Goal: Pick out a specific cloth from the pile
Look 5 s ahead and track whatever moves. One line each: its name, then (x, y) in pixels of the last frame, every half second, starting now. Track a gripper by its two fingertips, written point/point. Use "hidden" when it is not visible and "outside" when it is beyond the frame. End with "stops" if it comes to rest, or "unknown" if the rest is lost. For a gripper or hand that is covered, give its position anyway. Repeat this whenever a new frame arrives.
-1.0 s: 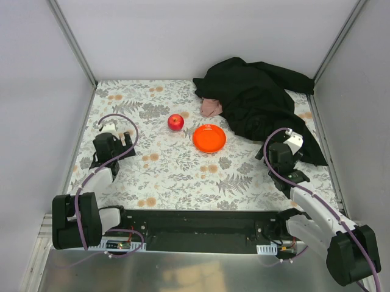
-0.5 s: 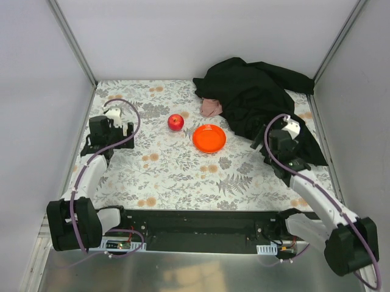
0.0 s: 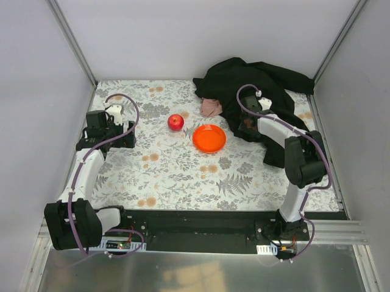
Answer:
black cloth: (262, 103) (260, 95) (291, 79) (279, 92) (280, 94) stops
light blue cloth: hidden (274, 125) (276, 126) (276, 126) (276, 126) (276, 126) (275, 125) (275, 121) (289, 120) (259, 128) (188, 145)
tan cloth: hidden (252, 106) (253, 103) (252, 106) (252, 106) (251, 106) (251, 106) (251, 105) (254, 110) (256, 114) (256, 114)
left gripper: (119, 123)/(132, 121) (116, 107)/(129, 105) (119, 106)/(130, 105) (121, 106)/(133, 105) (129, 107)/(140, 106) (129, 107)/(141, 106) (130, 107)/(141, 107) (130, 108)/(141, 108) (129, 108)/(140, 108) (126, 108)/(138, 107) (124, 108)/(136, 107)
right gripper: (241, 127)/(250, 129) (272, 74)/(276, 77) (298, 56)/(303, 58) (277, 83)/(294, 86) (260, 112)/(275, 116) (262, 117)/(273, 118) (267, 117)/(273, 117) (274, 108)/(278, 110) (293, 66)/(296, 80) (271, 66)/(278, 81) (213, 110)/(218, 115)

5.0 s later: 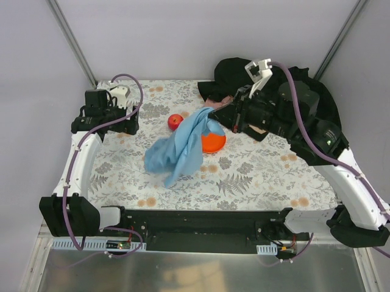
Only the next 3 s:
light blue cloth: (182, 146) (194, 195) (195, 201) stops
left gripper: (124, 108)/(136, 106) (124, 109)/(135, 109) (125, 111)/(136, 111) (125, 118)/(136, 117) (122, 128)/(134, 126) (119, 133)/(131, 131) (119, 133)/(131, 131)
right gripper: (208, 114)/(213, 118) (180, 147)/(186, 152) (178, 175)/(192, 190) (191, 176)/(208, 194) (234, 163)/(252, 174) (262, 154)/(279, 161) (266, 158)/(283, 165)

